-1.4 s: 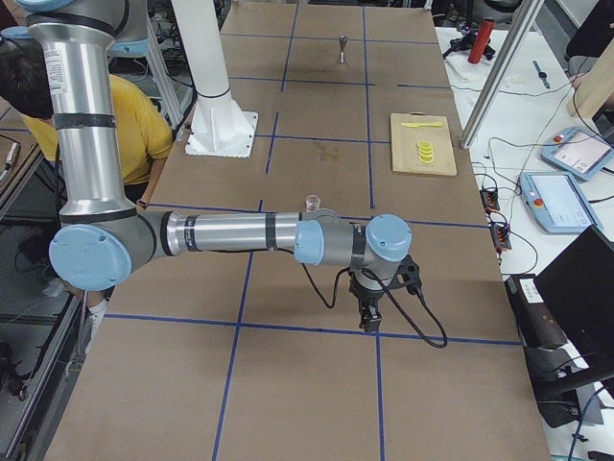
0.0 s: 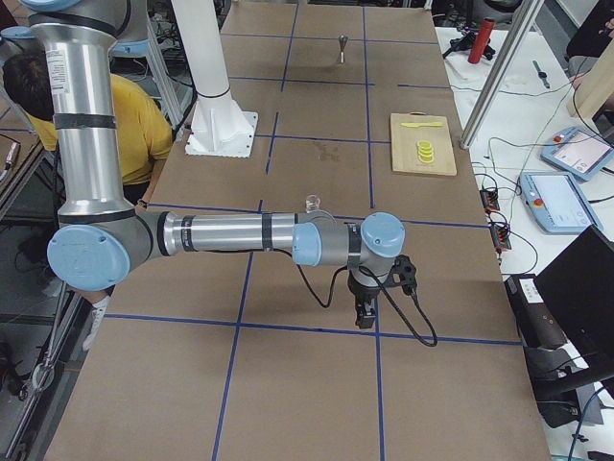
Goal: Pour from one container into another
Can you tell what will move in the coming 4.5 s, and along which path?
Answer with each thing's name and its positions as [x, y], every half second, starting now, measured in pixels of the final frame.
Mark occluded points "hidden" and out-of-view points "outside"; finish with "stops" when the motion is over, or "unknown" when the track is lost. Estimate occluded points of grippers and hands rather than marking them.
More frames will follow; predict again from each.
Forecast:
green-handled reacher tool: [59, 312] [92, 287] hidden hidden hidden hidden [67, 287] stops

